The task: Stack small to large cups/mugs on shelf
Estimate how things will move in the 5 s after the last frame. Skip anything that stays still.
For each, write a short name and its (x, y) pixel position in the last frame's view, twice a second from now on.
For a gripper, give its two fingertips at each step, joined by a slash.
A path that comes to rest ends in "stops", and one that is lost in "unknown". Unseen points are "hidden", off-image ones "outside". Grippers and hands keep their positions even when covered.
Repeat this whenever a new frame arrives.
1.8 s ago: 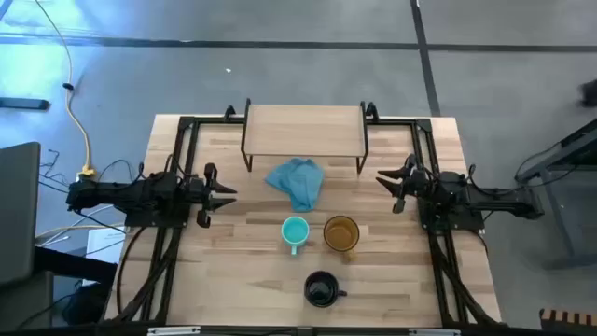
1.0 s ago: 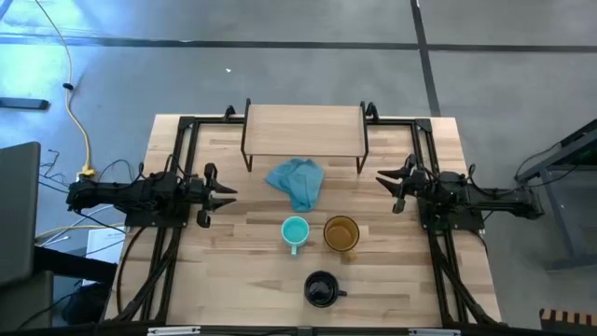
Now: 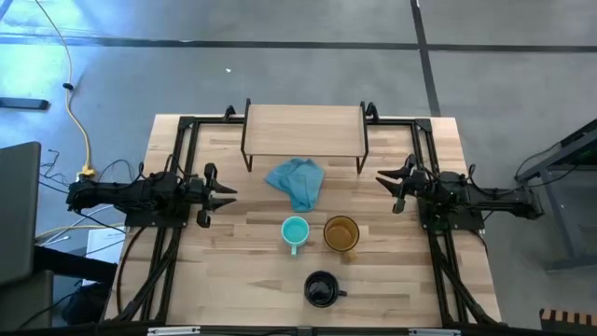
robot's left gripper: (237, 193)/(237, 199) (237, 193)/(236, 199) (213, 194)/(208, 199) (183, 189)/(176, 195) (183, 181)/(176, 186) (214, 196)/(208, 199) (230, 217)/(225, 219) (258, 245)/(255, 249) (291, 253)/(293, 258) (284, 266)/(288, 271) (285, 252)/(289, 255)
robot's right gripper: (375, 177)/(377, 172) (375, 177)/(377, 172) (375, 177)/(377, 172) (377, 178)/(378, 173) (385, 171)/(383, 169) (388, 169)/(386, 168) (413, 157)/(410, 153) (402, 163)/(400, 159) (386, 157)/(386, 152) (389, 164)/(387, 158) (386, 167)/(385, 162)

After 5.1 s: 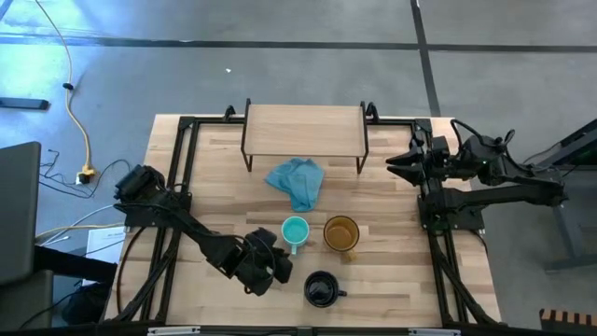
small teal mug: (295, 233) (295, 233) (295, 233) (295, 233) (295, 233) (295, 233) (294, 232) (291, 214) (280, 171) (264, 124) (266, 121)
robot's left gripper: (286, 251)/(290, 254) (289, 245)/(294, 248) (280, 227)/(284, 232) (292, 209)/(293, 215) (292, 215)/(293, 221) (298, 214)/(298, 220) (298, 217)/(298, 217) (295, 203)/(295, 203) (280, 144)/(280, 144) (263, 106)/(263, 106) (268, 101)/(268, 101)
robot's right gripper: (386, 167)/(385, 162) (385, 168)/(385, 162) (384, 170)/(383, 164) (379, 174)/(378, 169) (377, 175)/(377, 169) (375, 176)/(374, 170) (375, 177)/(374, 172) (375, 177)/(374, 171) (373, 173)/(373, 168) (358, 169)/(359, 165) (342, 173)/(342, 168)

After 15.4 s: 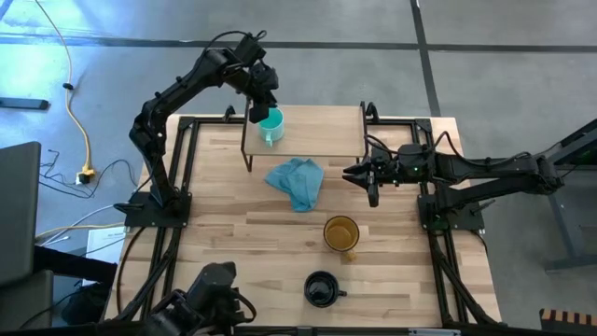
robot's left gripper: (276, 102)/(276, 105) (273, 82)/(273, 85) (268, 149)/(267, 153) (276, 207)/(273, 211) (276, 232)/(274, 236) (272, 222)/(272, 227) (253, 211)/(254, 216) (230, 211)/(231, 216) (224, 220)/(225, 225) stops
robot's right gripper: (342, 176)/(343, 171) (342, 176)/(343, 171) (342, 179)/(343, 174) (346, 200)/(345, 196) (356, 230)/(355, 226) (373, 258)/(371, 253) (348, 273)/(347, 268) (320, 283)/(320, 277) (321, 277)/(320, 269) stops

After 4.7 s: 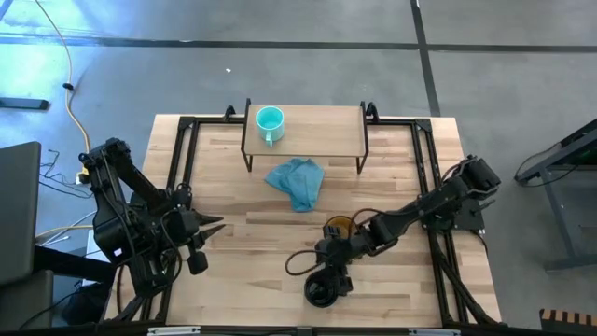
black mug: (322, 289) (322, 289) (322, 291) (322, 294) (323, 296) (323, 296) (323, 296) (318, 296) (305, 285) (289, 254) (287, 210)
robot's right gripper: (318, 274)/(317, 265) (321, 277)/(319, 269) (320, 282)/(318, 274) (321, 282)/(320, 278) (321, 283)/(320, 277) (321, 284)/(320, 276) (321, 285)/(320, 278) (313, 282)/(313, 281) (305, 274)/(305, 274) (292, 236)/(292, 236) (297, 192)/(297, 192)

